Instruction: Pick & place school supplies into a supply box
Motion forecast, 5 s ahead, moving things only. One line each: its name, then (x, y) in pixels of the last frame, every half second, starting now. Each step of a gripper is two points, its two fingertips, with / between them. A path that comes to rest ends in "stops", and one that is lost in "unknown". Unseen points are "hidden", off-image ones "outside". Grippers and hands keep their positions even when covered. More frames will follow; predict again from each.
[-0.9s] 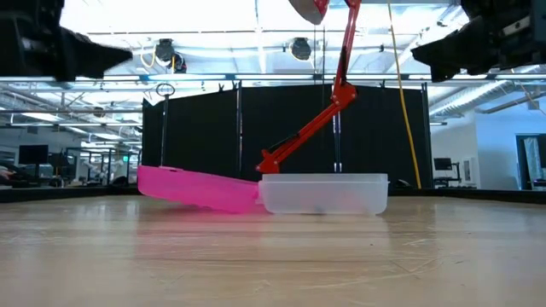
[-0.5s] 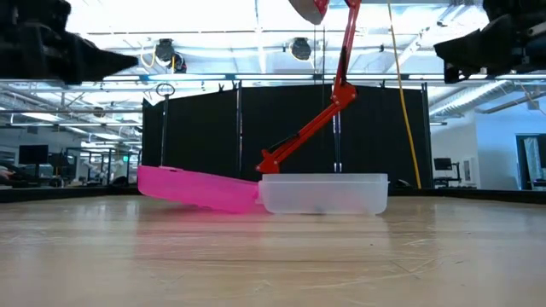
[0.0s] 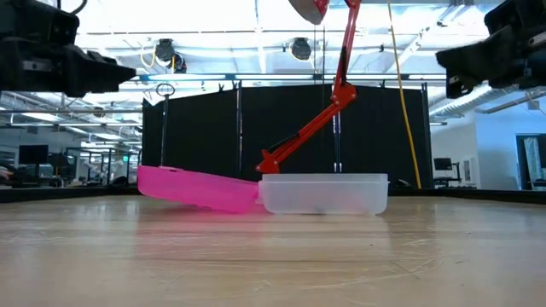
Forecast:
robot's left gripper: (137, 72)/(137, 72) (133, 82)/(132, 82) (131, 84)/(130, 84) (141, 109)/(138, 109) stops
robot's right gripper: (447, 66)/(447, 66) (448, 79)/(448, 79) (446, 67)/(446, 68) stops

